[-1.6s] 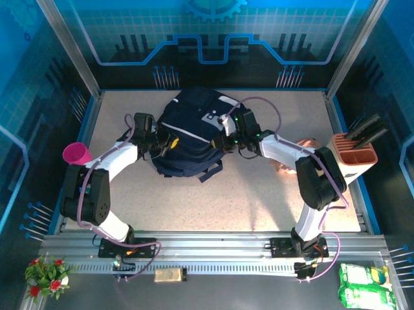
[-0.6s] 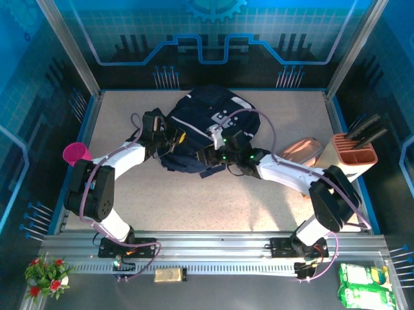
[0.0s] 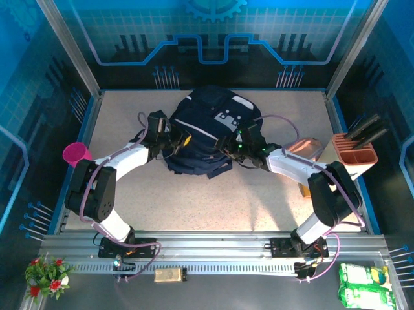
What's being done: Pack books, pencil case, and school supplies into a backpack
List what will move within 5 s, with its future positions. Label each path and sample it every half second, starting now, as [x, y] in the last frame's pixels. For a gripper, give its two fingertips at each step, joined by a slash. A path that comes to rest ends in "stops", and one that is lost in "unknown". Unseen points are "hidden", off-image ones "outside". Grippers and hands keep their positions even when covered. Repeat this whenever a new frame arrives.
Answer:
left gripper: [191, 136]/[190, 139] [194, 139]/[192, 143] [199, 145]/[197, 149] [213, 160]/[211, 161] [217, 156]/[215, 158] [215, 154]/[214, 157] [219, 154]/[217, 156] [215, 154]/[214, 157] [207, 155]/[207, 157] [195, 158]/[194, 160] [214, 166]/[212, 167]
right gripper: [215, 145]/[220, 150] [217, 145]/[221, 149] [219, 144]/[221, 147] [218, 140]/[220, 141] [217, 137]/[219, 139] [217, 136]/[219, 138] [217, 136]/[219, 138] [217, 136]/[219, 138] [217, 137]/[219, 139] [220, 139]/[222, 141] [234, 138]/[236, 141]

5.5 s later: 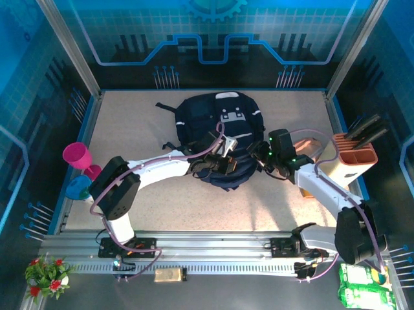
navy blue backpack: [221, 137] [221, 137] [221, 136] [221, 136] [221, 136] [222, 136] [222, 136] [218, 135] [206, 133] stops
left gripper: [235, 167]/[234, 169] [227, 169]/[226, 171] [219, 172]/[218, 174] [211, 170]/[209, 172] [200, 162]/[199, 164] [194, 154]/[193, 156] [191, 140]/[190, 142] [186, 132]/[186, 135] [173, 128]/[171, 133] stops
right gripper: [248, 150]/[250, 153] [248, 151]/[249, 154] [247, 151]/[249, 154] [248, 152]/[250, 154] [249, 152]/[251, 154] [249, 152]/[251, 155] [249, 151]/[250, 154] [243, 151]/[246, 154] [234, 146]/[238, 151] [253, 147]/[258, 151] [263, 149]/[271, 154]

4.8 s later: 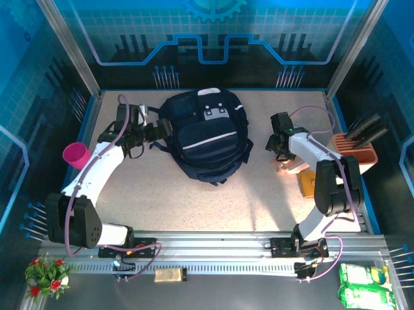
pink pencil case: [298, 156] [295, 155] [273, 164] [270, 164] [270, 164] [269, 163] [272, 159] [271, 151] [267, 147] [252, 146] [236, 145]
left gripper: [171, 127]/[169, 131] [172, 127]/[170, 131] [172, 127]/[170, 131] [174, 127]/[172, 132] [178, 129]/[176, 133] [195, 134]/[193, 138] [216, 146]/[212, 150] [219, 154]/[215, 155] [216, 154]/[215, 154] [215, 146]/[213, 147] [214, 139]/[212, 140]
right gripper: [266, 147]/[272, 152] [260, 151]/[270, 157] [250, 168]/[259, 172] [268, 177]/[274, 180] [268, 174]/[273, 179] [270, 176]/[272, 179] [272, 172]/[274, 174] [272, 167]/[274, 169] [269, 165]/[271, 167] [258, 161]/[260, 163] [246, 156]/[248, 158]

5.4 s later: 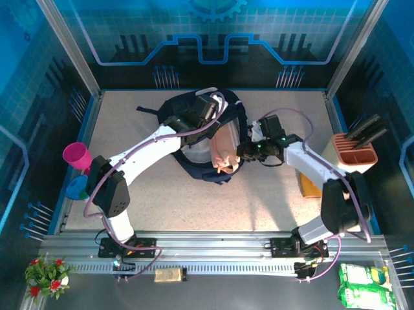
pink pencil case: [224, 144] [215, 131] [209, 122] hidden hidden hidden hidden hidden hidden hidden hidden
left gripper: [213, 133]/[212, 134] [213, 131]/[211, 133] [214, 126]/[213, 128] [216, 124]/[214, 126] [216, 122]/[215, 124] [216, 120]/[215, 123] [218, 117]/[216, 121] [191, 124]/[187, 131] [176, 133]/[171, 140] [179, 134]/[176, 140] [180, 136]/[179, 138]
right gripper: [237, 152]/[239, 155] [222, 138]/[224, 141] [217, 132]/[219, 135] [212, 136]/[215, 139] [213, 138]/[217, 142] [220, 138]/[224, 142] [243, 136]/[247, 141] [246, 134]/[249, 139] [244, 133]/[247, 138] [243, 134]/[246, 139] [235, 141]/[239, 145]

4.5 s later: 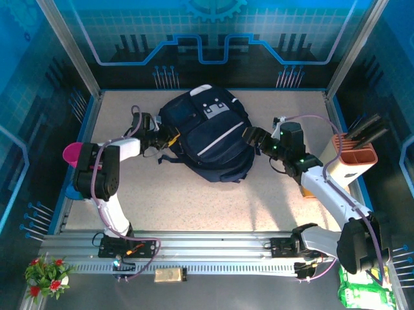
left gripper: [179, 134]/[176, 139] [181, 136]/[179, 138] [184, 136]/[183, 138] [187, 137]/[185, 139] [188, 137]/[187, 139] [188, 137]/[187, 139] [188, 137]/[187, 139] [188, 137]/[187, 139] [189, 140]/[187, 141] stops
right gripper: [243, 134]/[246, 139] [235, 140]/[238, 144] [230, 124]/[233, 128] [227, 116]/[230, 120] [214, 135]/[217, 139] [191, 150]/[194, 152] [186, 149]/[189, 151] [189, 149]/[190, 151] [197, 154]/[198, 156] [199, 155]/[201, 157] [201, 154]/[202, 156]

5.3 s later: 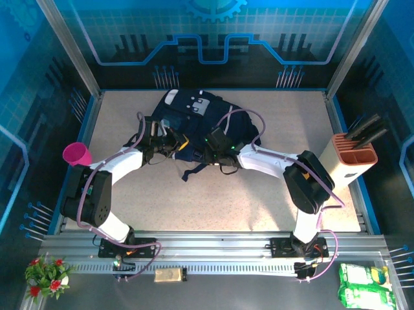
navy blue backpack: [206, 128] [206, 128] [206, 127] [199, 124] [190, 123] [186, 124] [186, 124] [190, 125] [196, 126] [197, 128] [197, 130]
left gripper: [188, 141]/[187, 143] [188, 141]/[186, 143] [188, 138]/[186, 140] [179, 133]/[176, 140] [173, 134]/[169, 145] [174, 137]/[172, 146] [176, 140]/[174, 144] [177, 141]/[176, 143] [179, 140]/[177, 144] [176, 141]/[174, 148] [174, 142]/[171, 151]
right gripper: [202, 156]/[204, 158] [201, 156]/[202, 158] [216, 159]/[217, 161] [207, 154]/[208, 156] [192, 153]/[193, 155] [186, 154]/[187, 156] [192, 154]/[194, 156] [211, 153]/[212, 155] [214, 153]/[216, 155] [202, 154]/[204, 156] [189, 155]/[191, 158]

